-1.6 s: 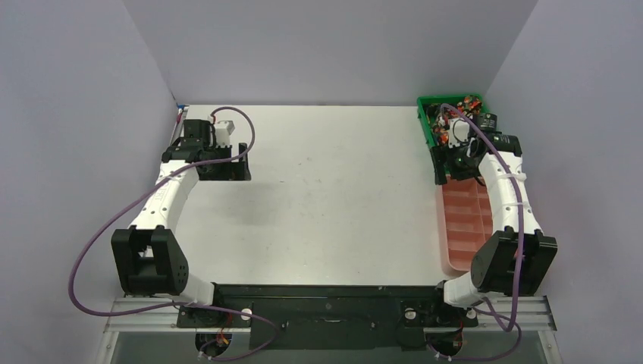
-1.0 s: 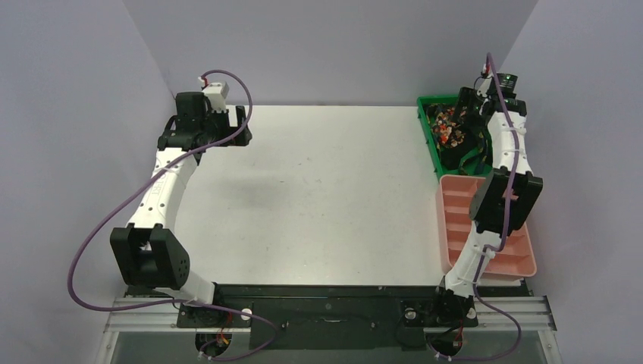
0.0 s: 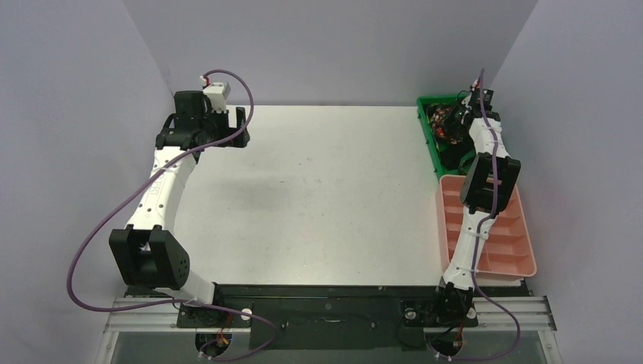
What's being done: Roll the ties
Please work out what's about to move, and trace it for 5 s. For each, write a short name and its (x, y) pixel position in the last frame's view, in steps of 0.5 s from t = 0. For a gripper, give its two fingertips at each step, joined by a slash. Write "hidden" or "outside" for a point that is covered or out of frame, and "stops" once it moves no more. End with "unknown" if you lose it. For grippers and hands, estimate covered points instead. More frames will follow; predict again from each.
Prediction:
red floral patterned tie: (449, 122) (390, 92) (333, 71) (328, 195) (334, 196) (334, 196) (335, 197) (334, 199) (329, 201) (320, 204) (320, 204)
robot's left gripper: (222, 136)/(249, 138) (223, 132)/(250, 133) (213, 130)/(239, 126) (207, 147)/(234, 146) (250, 192)/(268, 207) (264, 224)/(271, 241) (227, 207)/(237, 222) (263, 227)/(271, 247) (238, 232)/(240, 236) (217, 211)/(232, 231) (209, 197)/(229, 215)
robot's right gripper: (437, 125)/(437, 125) (419, 69)/(419, 69) (334, 29)/(334, 29) (383, 115)/(400, 124) (389, 147)/(406, 147) (390, 176)/(407, 166) (406, 197)/(406, 197) (405, 194)/(405, 194) (408, 193)/(408, 193) (406, 179)/(414, 169) (358, 139)/(370, 132)

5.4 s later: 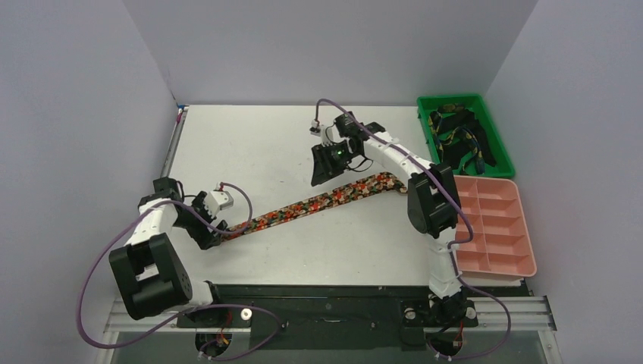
red floral patterned tie: (320, 204) (326, 203) (347, 198) (352, 197) (352, 197) (353, 196) (353, 197) (352, 197) (355, 195) stops
robot's left gripper: (210, 225)/(222, 243) (224, 236)/(226, 241) (252, 224)/(253, 226) (277, 221)/(278, 224) (277, 218)/(281, 228) (278, 217)/(282, 227) (270, 215)/(275, 235) (268, 218)/(271, 239) (276, 221)/(279, 234) (286, 215)/(288, 221) (295, 213)/(297, 218)
robot's right gripper: (312, 185)/(316, 184) (281, 207)/(282, 207) (285, 203)/(289, 204) (278, 199)/(283, 203) (288, 213)/(294, 215) (291, 220)/(294, 221) (293, 227)/(293, 227) (297, 225)/(297, 225) (296, 218)/(296, 218) stops

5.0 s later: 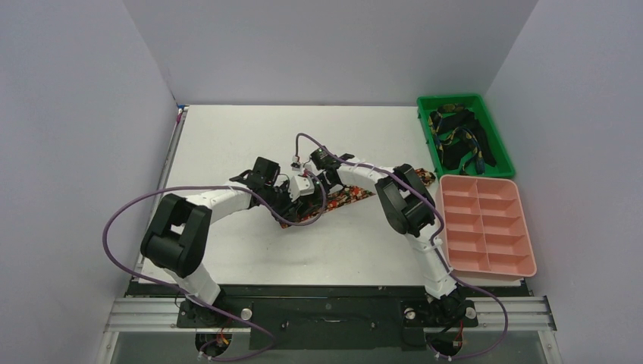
robot's left gripper: (295, 213)/(297, 218) (295, 213)/(296, 218) (294, 213)/(296, 217) (289, 209)/(293, 221) (288, 212)/(292, 223) (296, 209)/(298, 215) (303, 203)/(305, 209) stops
robot's right gripper: (294, 220)/(294, 220) (302, 213)/(305, 214) (291, 208)/(296, 211) (301, 210)/(301, 210) (305, 212)/(305, 212) (303, 209)/(303, 209) (303, 206)/(303, 206) (310, 197)/(315, 200) (305, 197)/(311, 201) (305, 193)/(311, 199) (309, 203)/(309, 203)

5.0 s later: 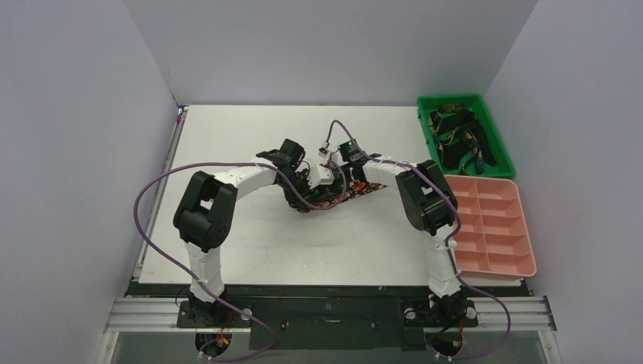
robot's left gripper: (304, 203)/(306, 209) (300, 202)/(305, 221) (310, 196)/(313, 217) (312, 202)/(313, 206) (307, 200)/(309, 218) (300, 194)/(303, 214) (302, 195)/(304, 213) (304, 203)/(304, 208) (285, 208)/(288, 223) (288, 204)/(292, 222) (301, 207)/(302, 210)

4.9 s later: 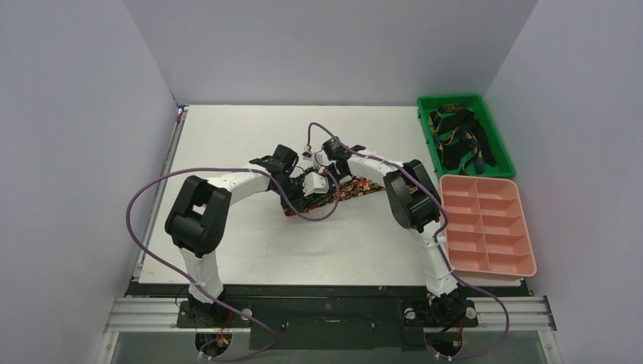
red floral patterned tie: (355, 189) (343, 192) stops
robot's left gripper: (302, 206)/(302, 210) (291, 207)/(291, 210) (285, 206)/(285, 208) (286, 206)/(286, 208) (286, 204)/(287, 206) (287, 204)/(287, 205) (287, 203)/(288, 205) (286, 203)/(287, 205) (276, 195)/(278, 208) (273, 202)/(274, 210) (286, 202)/(287, 206)
robot's right gripper: (304, 207)/(305, 207) (351, 182)/(354, 182) (386, 195)/(389, 194) (337, 183)/(343, 184) (294, 182)/(299, 186) (294, 195)/(298, 198) (289, 204)/(293, 207) (286, 201)/(289, 202) (290, 204)/(290, 204) stops

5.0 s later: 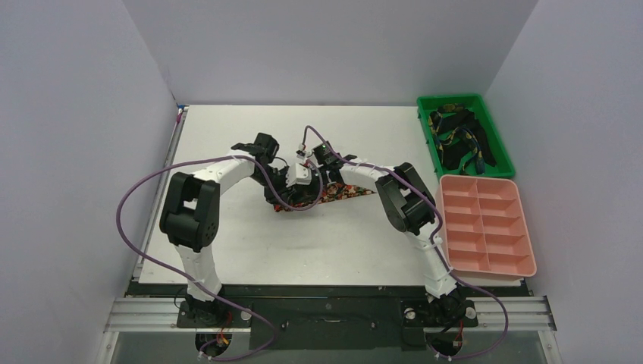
robot's left gripper: (288, 201)/(288, 206) (291, 203)/(291, 207) (291, 203)/(291, 206) (291, 202)/(291, 206) (290, 196)/(290, 210) (291, 195)/(292, 216) (293, 200)/(293, 205) (296, 197)/(296, 205) (283, 191)/(285, 208) (296, 197)/(296, 206) (305, 194)/(305, 202)
robot's right gripper: (291, 205)/(291, 205) (296, 204)/(296, 204) (304, 192)/(309, 195) (292, 194)/(296, 197) (296, 201)/(296, 201) (297, 202)/(297, 202) (294, 197)/(294, 197) (295, 196)/(295, 196) (304, 198)/(304, 198) stops

